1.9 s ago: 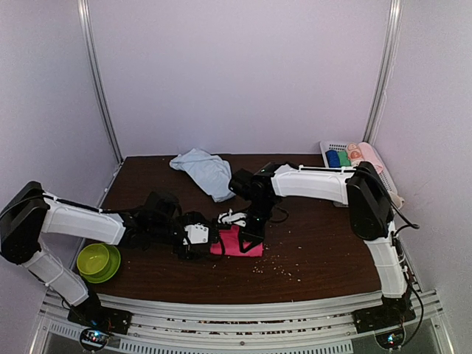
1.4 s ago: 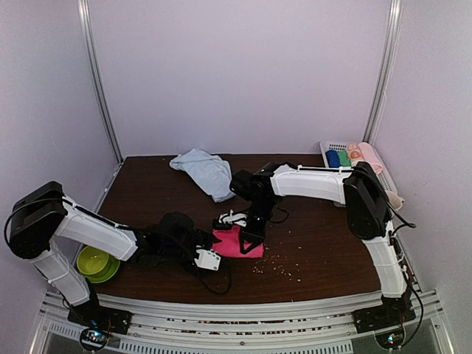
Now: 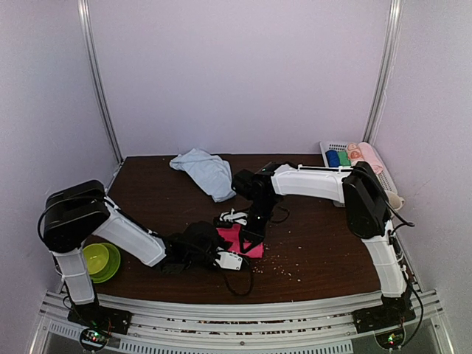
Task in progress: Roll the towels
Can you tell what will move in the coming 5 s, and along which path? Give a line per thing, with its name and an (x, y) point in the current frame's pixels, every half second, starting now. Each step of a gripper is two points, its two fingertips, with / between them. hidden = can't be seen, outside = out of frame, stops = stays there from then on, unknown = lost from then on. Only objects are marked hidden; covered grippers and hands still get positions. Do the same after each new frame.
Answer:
robot's left gripper: (230, 243)/(229, 250) (230, 246)/(229, 249) (228, 245)/(228, 248) (227, 244)/(227, 246) (226, 244)/(226, 246) (226, 244)/(226, 246) (226, 244)/(226, 246) (225, 244)/(224, 248) (209, 218)/(207, 238) (199, 216)/(200, 242) (217, 224)/(215, 251)
robot's right gripper: (243, 253)/(244, 249) (254, 251)/(260, 233) (271, 233)/(281, 210) (257, 245)/(264, 215) (261, 250)/(268, 222) (247, 257)/(251, 229) (240, 252)/(241, 228) (242, 243)/(242, 236) (247, 243)/(247, 236) stops

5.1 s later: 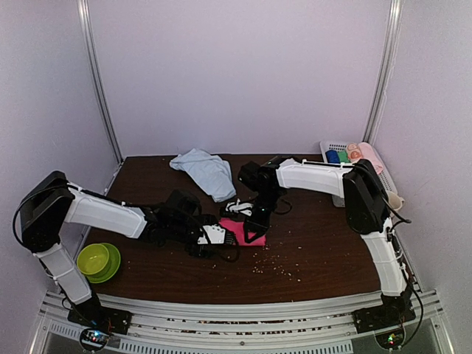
bright pink towel: (242, 232) (243, 232) (245, 231) (253, 228) (258, 228) (259, 226) (259, 223) (260, 221) (260, 220) (256, 218) (256, 211)
robot's left gripper: (220, 227)/(217, 251) (224, 227)/(221, 248) (227, 233)/(226, 237) (236, 234)/(236, 238) (243, 238)/(244, 241) (245, 236)/(247, 238) (249, 233)/(252, 233) (254, 233)/(257, 233) (254, 232)/(257, 232) (254, 230)/(256, 230) (248, 230)/(254, 228)
robot's right gripper: (248, 243)/(250, 237) (249, 243)/(250, 238) (252, 243)/(255, 233) (292, 209)/(314, 198) (302, 202)/(329, 201) (291, 224)/(314, 228) (264, 222)/(279, 232) (252, 218)/(263, 229) (251, 217)/(261, 228) (248, 215)/(257, 224) (247, 218)/(250, 220)

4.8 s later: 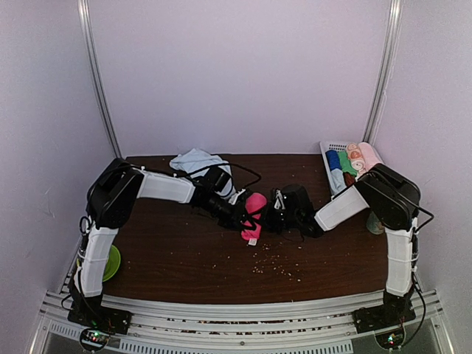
bright pink towel: (254, 217) (258, 202) (283, 165) (319, 139) (338, 151) (328, 158) (319, 145) (310, 131) (320, 134) (351, 139) (350, 161)
white basket of rolled towels: (357, 176) (357, 176) (357, 176) (357, 176) (357, 176) (352, 176) (332, 176) (312, 177) (304, 178) stops
robot's left gripper: (252, 230)/(255, 229) (229, 216)/(238, 216) (201, 199)/(210, 204) (197, 202)/(205, 208) (198, 202)/(205, 209) (198, 205)/(205, 212) (198, 202)/(206, 209) (210, 182)/(223, 184) (230, 170)/(245, 162) (238, 175)/(253, 167) (241, 178)/(255, 171)
robot's right gripper: (249, 219)/(250, 220) (249, 214)/(253, 215) (277, 166)/(281, 166) (318, 133)/(322, 134) (335, 151)/(339, 152) (322, 160)/(325, 161) (279, 166)/(283, 167) (296, 125)/(299, 126) (318, 135)/(321, 136) (348, 136)/(352, 137) (346, 160)/(350, 160)

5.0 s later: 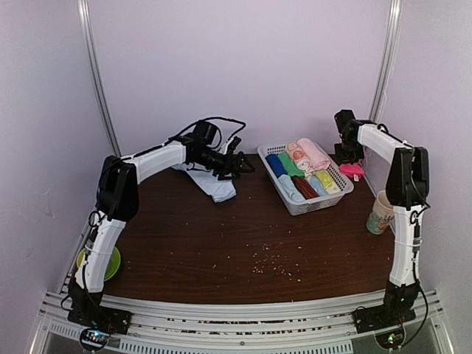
bright pink towel: (350, 161) (337, 172) (325, 163) (305, 139) (281, 139) (271, 142) (263, 150) (259, 160) (267, 172) (271, 176) (272, 178)
white basket of rolled towels: (304, 178) (289, 180) (278, 182) (278, 184) (284, 194) (285, 206) (283, 208) stops
robot's left gripper: (241, 178)/(255, 171) (241, 180)/(255, 174) (236, 186)/(251, 181) (241, 183)/(250, 181) (250, 191)/(251, 190) (243, 203)/(245, 202) (238, 208)/(247, 203) (213, 190)/(223, 186) (211, 197)/(221, 193) stops
robot's right gripper: (346, 160)/(350, 160) (335, 169)/(338, 168) (323, 172)/(327, 172) (287, 146)/(291, 147) (275, 140)/(278, 141) (269, 141)/(271, 144) (261, 144)/(262, 148) (258, 162)/(259, 166) (265, 170)/(266, 174) (269, 176)/(271, 179) (264, 164)/(280, 183)

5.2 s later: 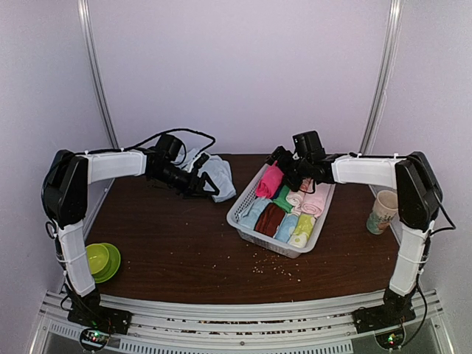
bright pink towel: (272, 178) (272, 178) (272, 178) (272, 178) (272, 178) (272, 178) (272, 178) (272, 178) (273, 177) (286, 171) (299, 164)
white basket of rolled towels: (281, 209) (281, 209) (281, 209) (281, 209) (281, 209) (281, 209) (281, 209) (281, 209) (282, 209) (299, 200) (315, 192)
robot's left gripper: (207, 196)/(218, 193) (206, 195)/(218, 191) (204, 192)/(216, 190) (203, 193)/(215, 191) (203, 193)/(215, 192) (202, 193)/(214, 192) (196, 189)/(212, 189) (156, 179)/(173, 181) (145, 182)/(163, 184) (149, 184)/(166, 185) (151, 183)/(168, 184)
robot's right gripper: (265, 160)/(282, 180) (268, 144)/(288, 163) (256, 152)/(277, 166) (255, 150)/(276, 164) (247, 145)/(269, 158) (236, 166)/(258, 177) (239, 150)/(266, 152) (222, 203)/(249, 182) (228, 223)/(248, 198) (251, 223)/(271, 199) (288, 212)/(307, 190)

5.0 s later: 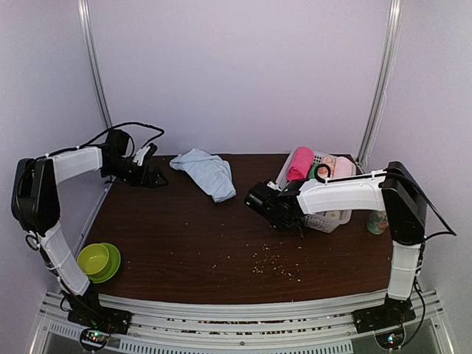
bright pink towel: (300, 164) (305, 162) (311, 155) (314, 151) stops
white basket of rolled towels: (316, 191) (325, 186) (334, 178) (338, 172) stops
robot's left gripper: (152, 183)/(168, 184) (153, 182)/(169, 182) (154, 180)/(170, 179) (157, 167)/(173, 167) (168, 165)/(183, 164) (173, 171)/(189, 173) (167, 177)/(183, 179) (159, 169)/(176, 174) (154, 167)/(171, 173) (155, 168)/(171, 177) (196, 186)/(209, 199)
robot's right gripper: (290, 212)/(309, 190) (316, 211)/(333, 188) (336, 201)/(352, 181) (342, 192)/(357, 173) (342, 191)/(362, 173) (261, 187)/(288, 174) (219, 187)/(240, 188) (218, 178)/(233, 183) (223, 187)/(238, 191) (225, 187)/(239, 191) (244, 185)/(261, 189)

